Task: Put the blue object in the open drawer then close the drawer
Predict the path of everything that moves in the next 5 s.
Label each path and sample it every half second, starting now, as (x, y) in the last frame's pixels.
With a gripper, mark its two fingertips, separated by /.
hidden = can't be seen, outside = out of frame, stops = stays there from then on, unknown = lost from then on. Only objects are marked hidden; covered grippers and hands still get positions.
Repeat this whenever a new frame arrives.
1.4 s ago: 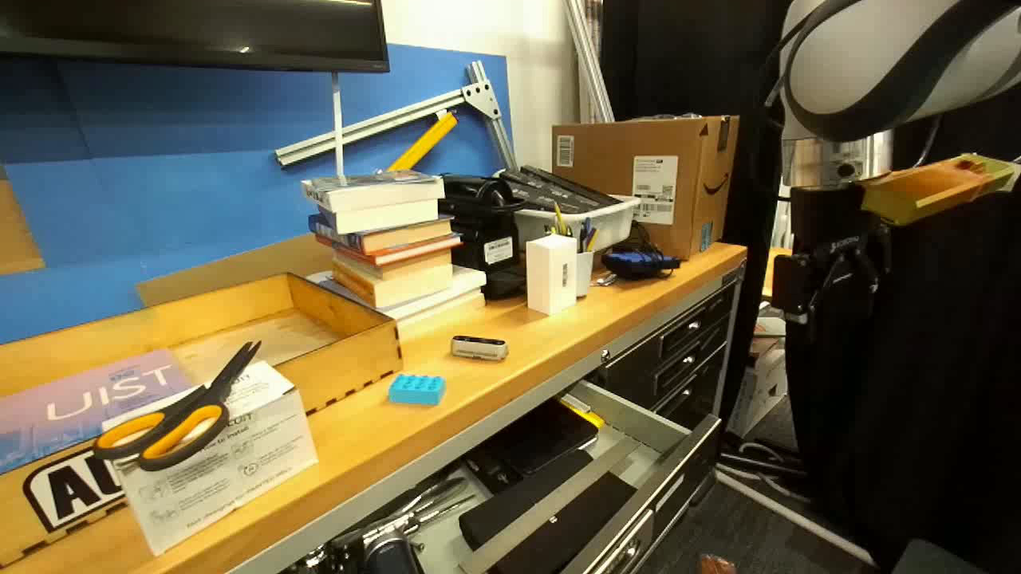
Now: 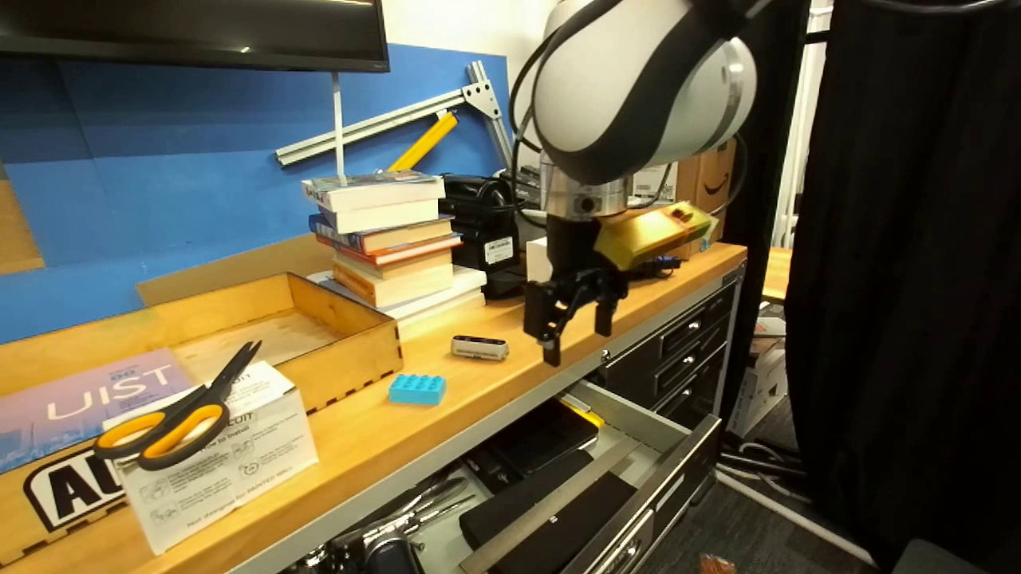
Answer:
blue toy brick: (416, 389) (417, 389) (418, 389) (420, 389) (471, 392) (549, 459) (583, 515) (579, 515) (579, 515) (543, 488) (504, 461)
black metal drawer: (526, 502) (526, 502) (526, 502) (526, 502) (526, 502) (526, 502) (526, 502) (526, 502) (526, 502) (507, 500) (486, 496)
gripper: (600, 336)/(554, 363) (511, 375)/(461, 408) (467, 365)/(419, 402) (439, 386)/(406, 413) (481, 385)/(464, 401) (580, 456)/(566, 477) (601, 508)/(573, 546) (662, 441)/(617, 490) (719, 484)/(678, 540) (664, 516)/(612, 564) (595, 486)/(537, 521)

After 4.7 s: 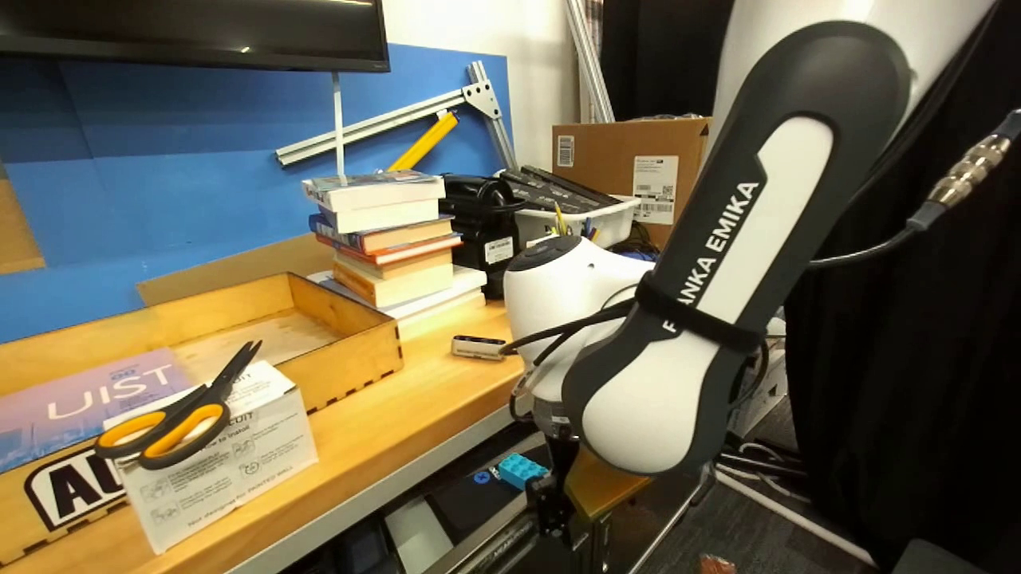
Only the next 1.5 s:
blue toy brick: (523, 474) (487, 450) hidden hidden
black metal drawer: (496, 499) (477, 493) (466, 487) (464, 486)
gripper: (628, 503)/(570, 543) (573, 472)/(516, 506) (535, 462)/(480, 497) (593, 444)/(539, 483)

